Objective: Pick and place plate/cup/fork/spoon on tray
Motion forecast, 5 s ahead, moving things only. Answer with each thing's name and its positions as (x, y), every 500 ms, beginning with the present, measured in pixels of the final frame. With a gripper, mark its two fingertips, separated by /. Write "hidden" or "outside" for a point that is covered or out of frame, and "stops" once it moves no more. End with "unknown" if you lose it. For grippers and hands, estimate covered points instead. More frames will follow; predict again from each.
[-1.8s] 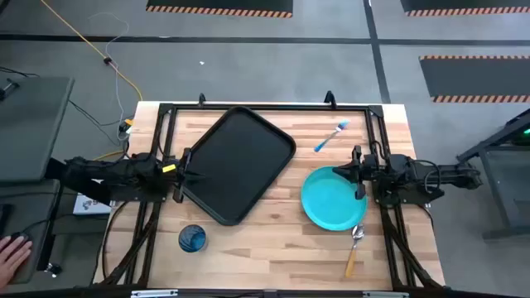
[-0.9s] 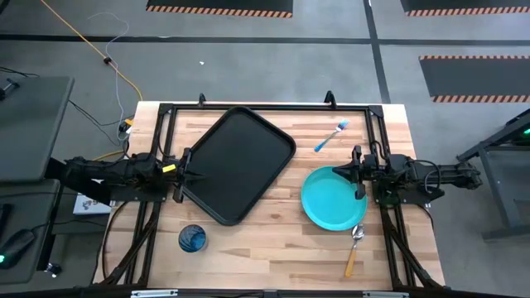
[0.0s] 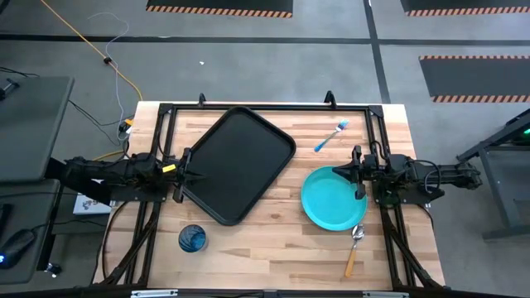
left gripper: (207, 175)/(207, 177) (207, 175)/(207, 177) (207, 175)/(207, 177) (206, 175)/(205, 178) (205, 175)/(204, 180) (205, 175)/(205, 179) (204, 169)/(203, 172) (202, 195)/(196, 202) (200, 222)/(189, 232) (201, 229)/(187, 240) (201, 230)/(187, 241)

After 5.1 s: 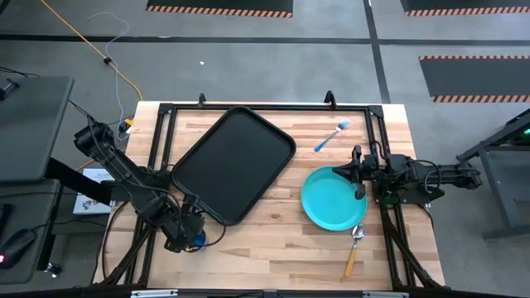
blue translucent cup: (193, 238) hidden hidden hidden hidden hidden hidden (175, 229) stops
left gripper: (200, 230)/(187, 241) (193, 226)/(180, 238) (187, 223)/(173, 235) (186, 221)/(170, 234) (188, 216)/(171, 231) (199, 202)/(185, 218) (210, 188)/(200, 204) (218, 176)/(211, 194) (216, 177)/(208, 195) (214, 178)/(205, 196) (212, 179)/(203, 197)
right gripper: (332, 169)/(332, 171) (332, 169)/(332, 171) (332, 169)/(332, 171) (332, 169)/(332, 171) (332, 169)/(332, 171) (332, 169)/(332, 171) (332, 169)/(332, 171) (333, 168)/(333, 169) (336, 163)/(336, 164) (340, 157)/(339, 159) (337, 155)/(337, 157)

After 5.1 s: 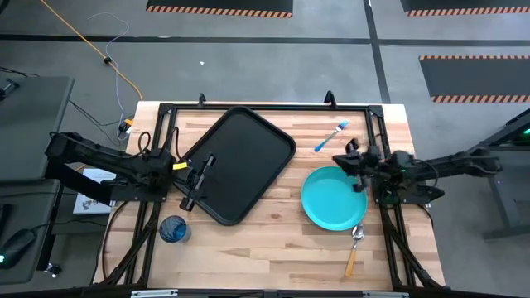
black tray: (234, 166) (234, 166) (234, 166) (239, 168) (241, 170) (240, 168) (237, 163) (231, 167) (232, 167) (236, 162) (235, 152)
left gripper: (212, 179)/(203, 197) (214, 175)/(206, 195) (214, 175)/(208, 195) (217, 177)/(211, 196) (228, 161)/(227, 177) (215, 156)/(212, 166) (215, 150)/(214, 154) (212, 156)/(211, 160) (211, 169)/(209, 173) (216, 167)/(214, 171) (214, 160)/(213, 164)
right gripper: (332, 157)/(332, 159) (282, 148)/(282, 151) (263, 149)/(263, 151) (265, 162)/(265, 165) (266, 171)/(267, 172) (266, 172)/(267, 173) (266, 177)/(266, 178) (265, 179)/(266, 181) (266, 170)/(266, 171) (265, 168)/(266, 170) (267, 177)/(268, 178)

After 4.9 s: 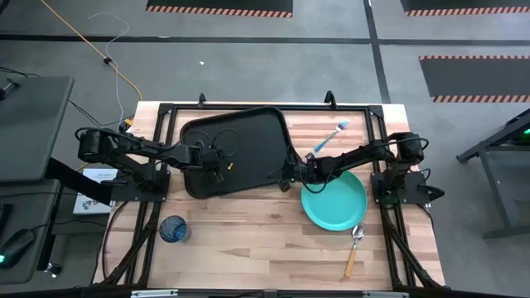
left gripper: (214, 161)/(213, 165) (214, 159)/(212, 163) (213, 166)/(211, 170) (213, 174)/(211, 178) (214, 171)/(212, 175) (216, 169)/(215, 173) (225, 174)/(224, 177) (227, 181)/(226, 184) stops
right gripper: (267, 175)/(268, 177) (265, 181)/(266, 183) (265, 175)/(266, 176) (266, 176)/(267, 178) (267, 182)/(268, 183) (285, 183)/(286, 185) (300, 181)/(301, 184) (306, 178)/(309, 186) (310, 175)/(316, 183) (312, 174)/(317, 178) (313, 174)/(316, 176)

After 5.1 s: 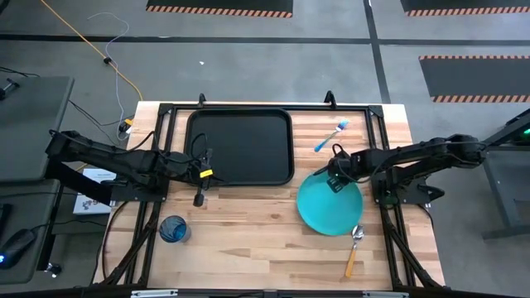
turquoise plate: (330, 202) (309, 202) (276, 169) (252, 145) (243, 145) (237, 145) stops
left gripper: (226, 181)/(225, 184) (226, 181)/(225, 184) (223, 186)/(222, 188) (220, 190)/(219, 192) stops
right gripper: (313, 174)/(316, 176) (313, 168)/(316, 171) (295, 146)/(297, 149) (275, 128)/(278, 132) (262, 122)/(266, 126) (254, 119)/(258, 123) (263, 127)/(266, 132) (272, 135)/(274, 142) (289, 139)/(291, 144) (306, 142)/(309, 147) (323, 146)/(326, 149)

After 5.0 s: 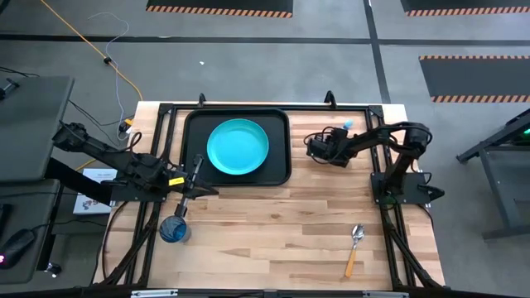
blue-handled fork: (335, 136) (305, 139) (274, 142) (279, 137) stops
right gripper: (323, 146)/(326, 149) (299, 149)/(303, 149) (275, 151)/(279, 150) (277, 150)/(282, 150) (277, 152)/(282, 152) (276, 152)/(283, 152) (276, 151)/(283, 151) (275, 150)/(283, 150) (275, 148)/(283, 148) (273, 150)/(282, 150) (272, 154)/(280, 154)

